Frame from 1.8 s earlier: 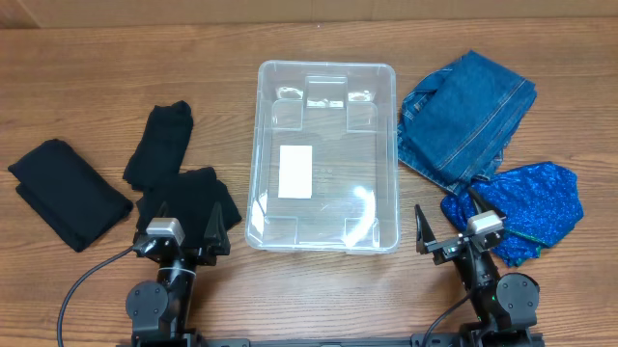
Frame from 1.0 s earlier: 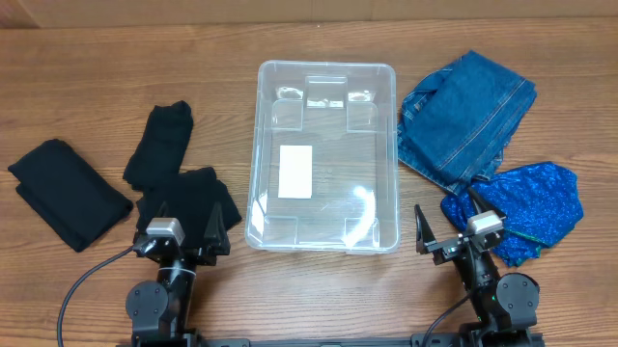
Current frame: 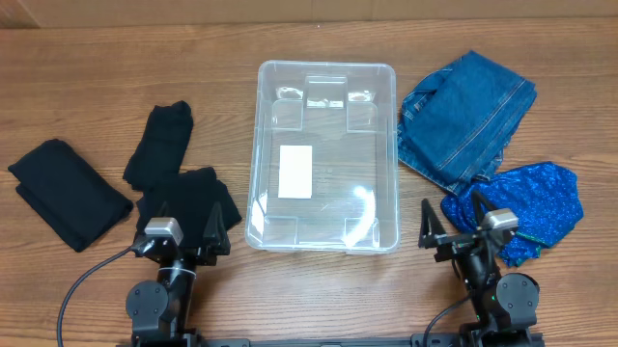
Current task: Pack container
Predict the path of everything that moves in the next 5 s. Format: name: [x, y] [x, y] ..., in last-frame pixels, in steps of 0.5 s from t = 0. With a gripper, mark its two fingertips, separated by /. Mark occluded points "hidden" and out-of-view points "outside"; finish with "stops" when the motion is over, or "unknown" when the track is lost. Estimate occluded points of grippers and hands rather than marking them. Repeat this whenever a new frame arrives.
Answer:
folded blue jeans: [463, 120] [463, 120] [463, 120] [463, 120] [463, 120] [463, 120] [461, 118] [451, 112] stops
robot's left gripper: [168, 205]/[217, 205] [143, 188]/[198, 184] [135, 161]/[191, 150] [134, 158]/[190, 146] [134, 159]/[190, 147] stops
robot's right gripper: [426, 202]/[472, 192] [469, 158]/[522, 168] [476, 115]/[526, 130] [529, 91]/[569, 118] [502, 121]/[526, 149] [494, 129]/[517, 156] [481, 114]/[499, 141] [465, 104]/[482, 130] [468, 104]/[488, 134] [467, 102]/[481, 128] [466, 115]/[470, 122]

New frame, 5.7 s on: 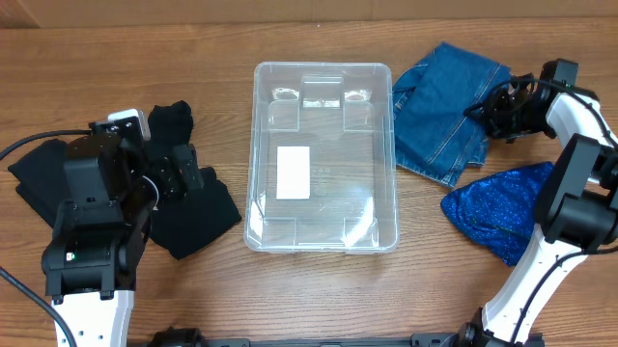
folded blue jeans: [445, 113] [494, 81] [401, 91] [353, 111] [323, 143] [322, 169] stops
robot's right gripper: [468, 114]/[473, 121] [506, 64]/[514, 69] [422, 87]/[429, 83] [356, 100]/[364, 100] [319, 133]/[326, 136] [333, 150]/[346, 156] [365, 138]/[391, 138] [367, 128]/[367, 128] [356, 169]/[356, 169] [374, 103]/[392, 103] [582, 136]/[603, 175]

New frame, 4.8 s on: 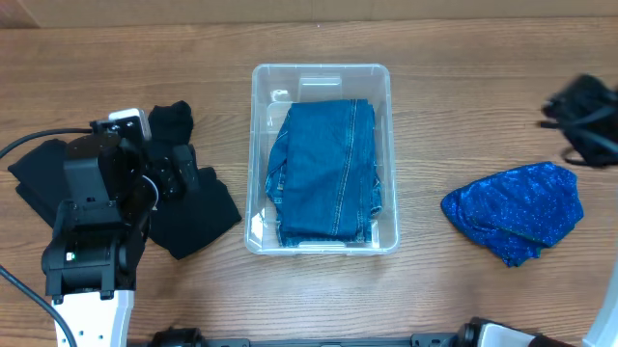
blue sequined cloth: [517, 209] [517, 209] [517, 209] [517, 208] [517, 206] [510, 207] [500, 198] [479, 158] [444, 74] [372, 136] [313, 172]
robot's right gripper: [548, 100]/[574, 128] [559, 198]/[569, 239] [549, 218]/[555, 262] [541, 214]/[546, 253] [536, 209]/[540, 247] [523, 223]/[524, 240] [517, 224]/[517, 230] [515, 166]/[515, 170] [466, 86]/[468, 86] [365, 163]/[369, 163] [321, 165]/[324, 164]

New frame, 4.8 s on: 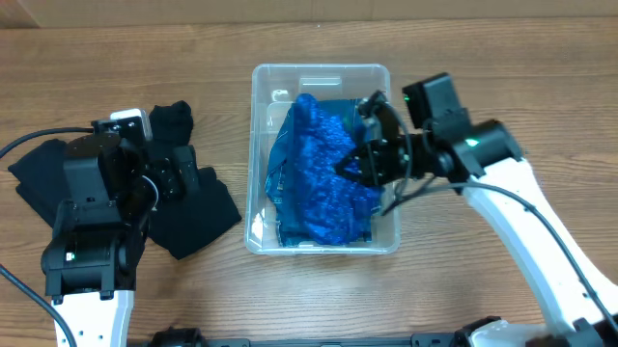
blue sequined cloth: [328, 173] [314, 170] [319, 173] [327, 179] [334, 185] [337, 185] stops
clear plastic bin: [322, 159] [322, 159] [324, 160] [327, 161] [330, 163] stops
robot's left gripper: [135, 160]/[192, 150] [135, 160]/[192, 150] [135, 160]/[192, 150] [135, 160]/[192, 150] [136, 162]/[192, 153] [135, 162]/[192, 154] [134, 162]/[191, 154] [134, 162]/[191, 154] [135, 165]/[191, 156] [104, 207]/[150, 175] [38, 228]/[63, 182]
robot's right gripper: [338, 171]/[342, 170] [321, 157]/[325, 157] [317, 167]/[321, 168] [337, 188]/[341, 189] [363, 184]/[380, 184] [372, 146]/[384, 143] [347, 175]/[350, 174] [350, 175]/[350, 175] [403, 97]/[440, 97] [485, 115]/[521, 130] [480, 118]/[515, 132]

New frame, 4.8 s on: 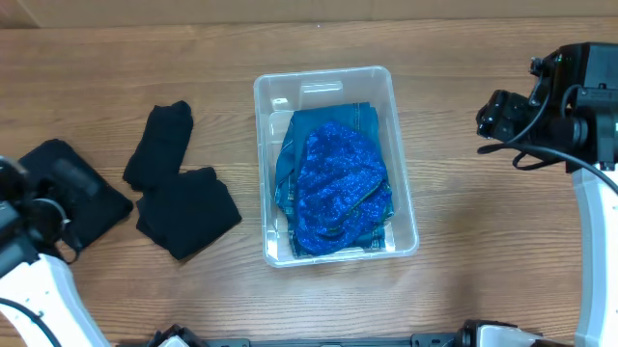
rectangular folded black cloth: [70, 194] [70, 194] [70, 194] [69, 192] [69, 190] [88, 172] [71, 108] [240, 77] [320, 114] [307, 74] [323, 72]
robot's left gripper: [55, 215]/[88, 171] [39, 247]/[59, 202] [48, 238]/[73, 201] [57, 232]/[78, 198] [71, 210]/[75, 201] [92, 185]/[95, 179] [68, 131]/[73, 128] [251, 95]/[257, 98] [300, 124]/[305, 128] [276, 78]/[281, 86] [295, 71]/[297, 80]
robot's right gripper: [480, 117]/[516, 131] [479, 119]/[515, 132] [479, 122]/[515, 135] [478, 125]/[515, 138] [478, 126]/[514, 139] stops

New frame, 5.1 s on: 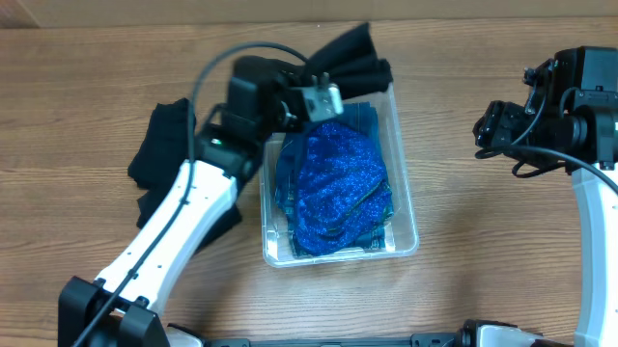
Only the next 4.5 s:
rectangular folded black cloth: [328, 73] [307, 69] [309, 73] [322, 90] [327, 102] [329, 111] [330, 118] stops
robot's left gripper: [305, 74]/[307, 83] [283, 76]/[287, 84] [296, 63]/[299, 71] [306, 94]/[308, 101] [313, 112]/[314, 119] [329, 121]/[333, 161] [328, 80]/[349, 120] [320, 98]/[321, 99] [341, 167]/[341, 167] [326, 141]/[331, 144]

